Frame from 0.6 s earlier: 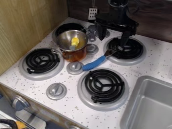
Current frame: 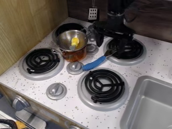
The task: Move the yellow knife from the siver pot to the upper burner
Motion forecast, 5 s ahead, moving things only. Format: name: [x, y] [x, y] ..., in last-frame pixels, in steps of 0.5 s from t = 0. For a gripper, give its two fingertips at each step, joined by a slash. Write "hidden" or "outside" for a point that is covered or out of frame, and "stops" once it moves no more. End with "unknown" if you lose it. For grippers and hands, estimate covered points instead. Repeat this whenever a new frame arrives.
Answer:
yellow-handled toy knife: [74, 44] [74, 44] [74, 44] [74, 44] [74, 44] [73, 44] [71, 45] [77, 39] [83, 32] [99, 43] [113, 52]
black robot gripper: [99, 47]/[120, 53] [82, 39]/[102, 44] [66, 30]/[84, 34] [65, 36]/[83, 40] [65, 42]/[82, 45] [66, 45]/[80, 48] [68, 48]/[76, 49] [72, 42]/[82, 44] [77, 36]/[87, 38] [94, 47]/[104, 49] [107, 56]/[118, 59]

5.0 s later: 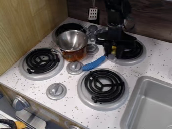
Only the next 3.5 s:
yellow-handled toy knife: [113, 52] [116, 52] [120, 53] [122, 51] [125, 49] [123, 49] [123, 48] [126, 47]
black robot gripper: [107, 56]/[118, 59] [110, 56]/[121, 59] [114, 56]/[125, 59] [115, 54]/[127, 56] [113, 52]/[132, 55] [110, 54]/[130, 58] [106, 51]/[128, 55] [95, 55]/[118, 60]

